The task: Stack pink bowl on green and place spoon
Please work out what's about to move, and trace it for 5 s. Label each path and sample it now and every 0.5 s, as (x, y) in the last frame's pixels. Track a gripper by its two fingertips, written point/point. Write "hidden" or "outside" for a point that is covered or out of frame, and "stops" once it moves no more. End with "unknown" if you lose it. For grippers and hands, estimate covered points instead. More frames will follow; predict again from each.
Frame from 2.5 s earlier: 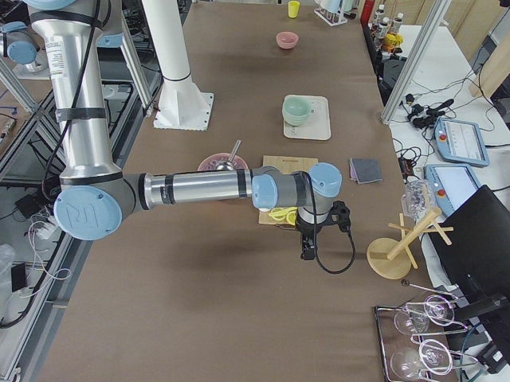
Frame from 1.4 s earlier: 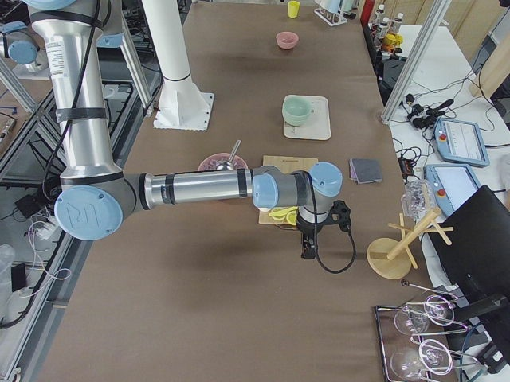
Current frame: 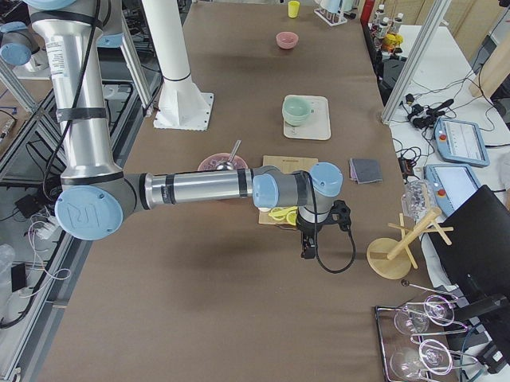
small pink bowl: (287, 40) (287, 40) (287, 40) (287, 40) (287, 40) (288, 41) (290, 43) (297, 49) (301, 57) (300, 73) (299, 86)
left gripper: outside outside outside outside (294, 34)/(294, 32) (291, 36)/(291, 34) (290, 38)/(290, 36) (296, 42)/(296, 41) (300, 50)/(300, 48) (297, 65)/(297, 64) (296, 78)/(296, 76)
right gripper: (308, 259)/(308, 254) (308, 252)/(308, 247) (308, 227)/(308, 222) (303, 212)/(303, 208) (298, 199)/(298, 195) (298, 197)/(298, 193) (299, 194)/(299, 190) (298, 192)/(298, 188) (297, 190)/(298, 186) (295, 190)/(295, 186) (293, 190)/(294, 186)

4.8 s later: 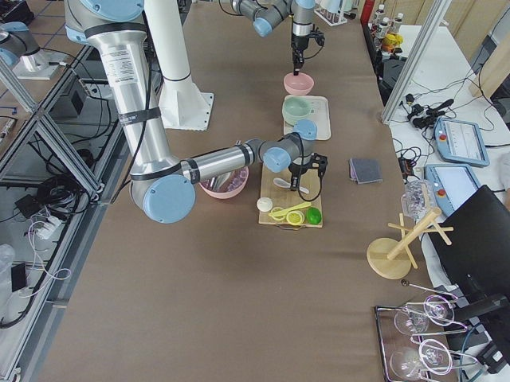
small pink bowl: (299, 84) (300, 91) (300, 99) (300, 101) stops
white spoon: (288, 185) (287, 184) (287, 182) (291, 157) (295, 131) (299, 106) (299, 107) stops
left gripper: (296, 76)/(296, 74) (296, 83)/(296, 81) (297, 89)/(297, 87) (293, 74)/(293, 72) (289, 59)/(289, 56) (284, 44)/(284, 41) (284, 37)/(284, 34) (283, 29)/(283, 28) (283, 22)/(283, 21) (282, 12)/(282, 10) (280, 4)/(280, 2)
right gripper: (293, 190)/(294, 186) (293, 189)/(294, 186) (293, 187)/(294, 184) (297, 162)/(298, 159) (301, 137)/(302, 134) (305, 113)/(306, 110) (309, 134)/(310, 131) (313, 155)/(313, 152) (316, 176)/(317, 172) (319, 217)/(319, 213) (313, 243)/(313, 238)

